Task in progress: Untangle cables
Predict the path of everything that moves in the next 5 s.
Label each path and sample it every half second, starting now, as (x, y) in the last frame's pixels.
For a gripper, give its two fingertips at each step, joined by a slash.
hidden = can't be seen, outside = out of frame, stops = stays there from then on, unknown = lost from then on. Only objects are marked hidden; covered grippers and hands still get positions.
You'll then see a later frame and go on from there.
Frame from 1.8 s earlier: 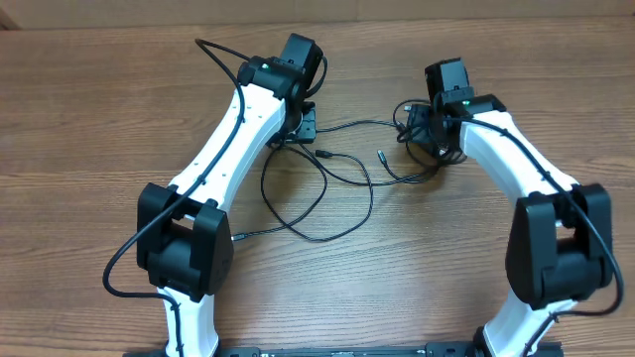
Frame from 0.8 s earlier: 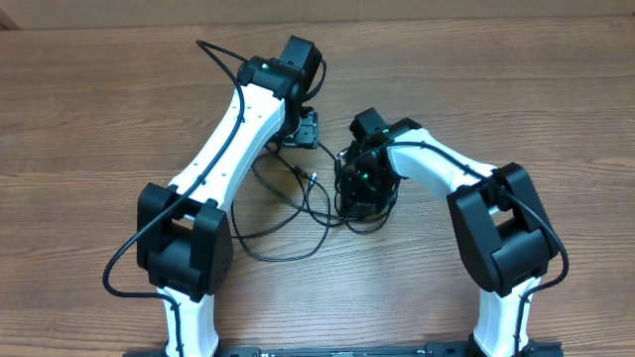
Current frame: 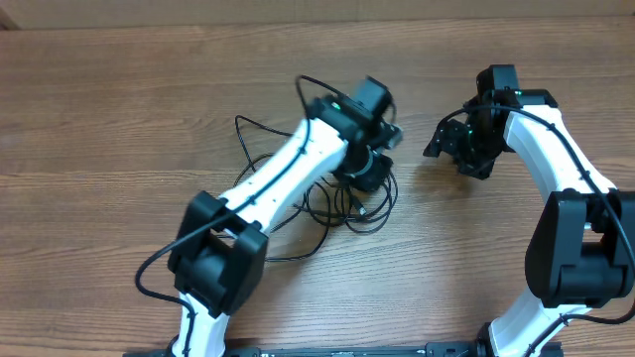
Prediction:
black cable with two silver plugs: (312, 175) (312, 175) (312, 175) (312, 175) (314, 172) (328, 161) (341, 145) (335, 121) (335, 134) (339, 157) (341, 172)
black cable with black plugs: (349, 201) (349, 201) (349, 201) (349, 201) (351, 198) (358, 181) (366, 165) (363, 161) (361, 163) (363, 167) (364, 170)
robot's left gripper: (369, 184)/(375, 186) (368, 202)/(377, 206) (371, 208)/(379, 213) (374, 210)/(380, 214) (377, 210)/(377, 210) (393, 162)/(393, 162) (395, 96)/(395, 96) (379, 17)/(380, 17) (380, 72)/(380, 72) (380, 148)/(383, 151) (359, 143)/(388, 167)
robot's right gripper: (426, 154)/(457, 169) (426, 142)/(466, 160) stops

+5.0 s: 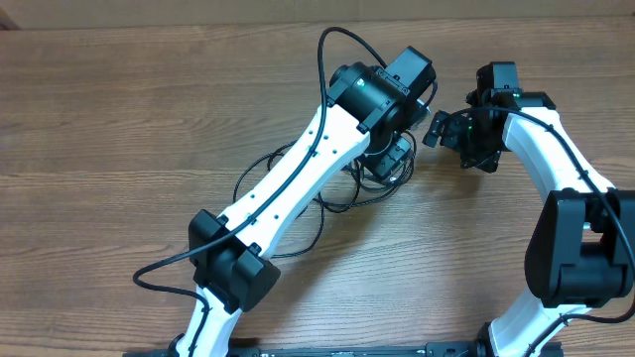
black cable with two silver plugs: (341, 172) (341, 171) (341, 171) (341, 171) (341, 171) (341, 171) (341, 169) (322, 119) (303, 69) (313, 52) (308, 54)
black cable with one silver tip: (272, 207) (272, 207) (272, 207) (272, 207) (272, 207) (272, 207) (272, 207) (273, 190) (275, 172) (279, 165) (281, 166)
black cable with black plugs: (364, 170) (364, 170) (364, 170) (364, 170) (364, 170) (364, 170) (364, 171) (355, 156) (345, 142) stops
robot's left gripper: (359, 143)/(388, 167) (302, 123)/(331, 136) (257, 162)/(298, 168) (281, 163)/(281, 163) (269, 163)/(286, 162) (266, 181)/(281, 178) (275, 176)/(276, 176) (274, 148)/(275, 148) (274, 9)/(274, 9) outside outside

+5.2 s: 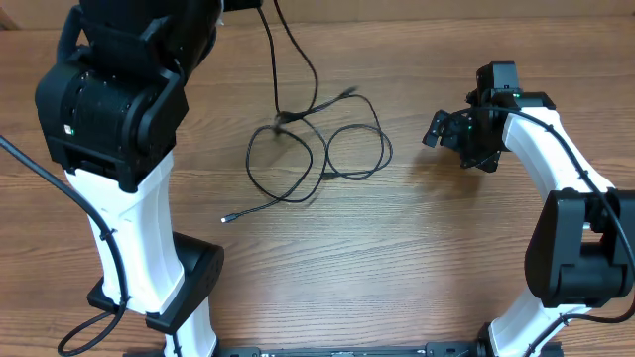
black cable with two silver plugs: (300, 58) (279, 57) (261, 69) (246, 90) (193, 106) (141, 121) (95, 114) (74, 74) (85, 118) (94, 153) (86, 164)
black cable with black plugs: (346, 140) (337, 144) (329, 148) stops
robot's left gripper: outside outside outside outside outside outside outside outside (13, 118)/(13, 118) (3, 163)/(5, 161) outside/(19, 162)

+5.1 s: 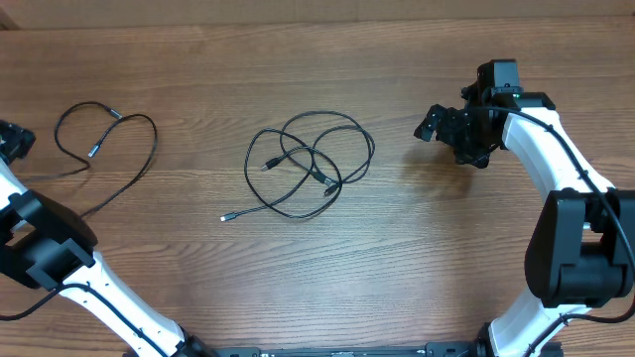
black cable with two silver plugs: (84, 167) (81, 172) (81, 172) (83, 172) (84, 172) (84, 172) (90, 170) (96, 167) stops
robot's left gripper: outside/(20, 160) (22, 165)/(24, 163) (37, 163)/(51, 149) (80, 196)/(106, 173) (90, 197)/(125, 172) (91, 186)/(125, 174) (107, 172)/(141, 167) (116, 173)/(146, 173) (120, 175)/(149, 175) (83, 188)/(127, 176) (116, 142)/(118, 141)

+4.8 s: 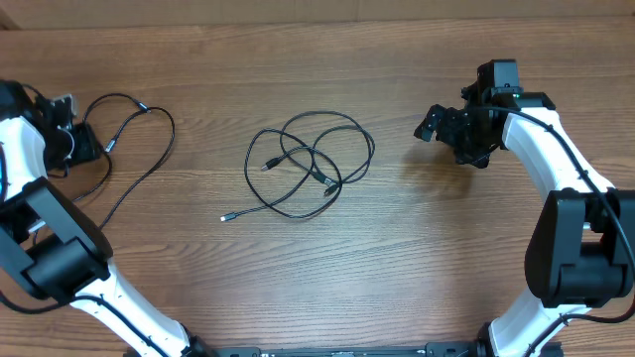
black cable with two silver plugs: (98, 167) (98, 167) (97, 165) (81, 168) stops
robot's left gripper: (89, 157)/(105, 151) (158, 164)/(161, 162) (138, 176)/(145, 173) (86, 197)/(94, 192) (131, 191)/(136, 185) (200, 166)/(202, 165) (271, 155)/(271, 155) (234, 177)/(240, 176) (202, 180)/(215, 173) (198, 182)/(217, 172) (197, 182)/(218, 172)
robot's right gripper: (418, 135)/(455, 153) (418, 135)/(455, 153) (418, 135)/(455, 153) (418, 135)/(455, 153) (418, 135)/(455, 153) (418, 135)/(455, 153) (418, 135)/(455, 153) (409, 131)/(436, 149) (325, 155)/(336, 156) (288, 160)/(320, 155) (301, 179)/(331, 174)

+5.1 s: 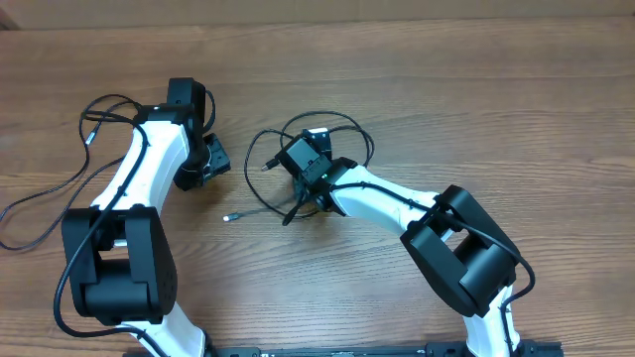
black cable with one silver tip: (289, 178) (340, 182) (333, 183) (333, 183) (333, 183) (333, 183) (329, 182) (314, 174) stops
black cable with black plugs: (329, 149) (393, 154) (384, 159) (384, 159) (384, 159) (384, 159) (381, 158) (371, 154) stops
robot's left gripper: (197, 182)/(218, 171) (205, 178)/(220, 170) (241, 171)/(262, 162) (252, 157)/(277, 150) (303, 150)/(325, 148) (364, 164)/(364, 164) (337, 187)/(337, 187) (308, 183)/(314, 183) (337, 140)/(358, 139) (329, 138)/(330, 138) (305, 153)/(316, 156)
robot's right gripper: (311, 178)/(325, 175) (373, 172)/(376, 172) (342, 169)/(352, 170) (387, 124)/(423, 135) (481, 113)/(518, 140) (494, 98)/(530, 125) stops

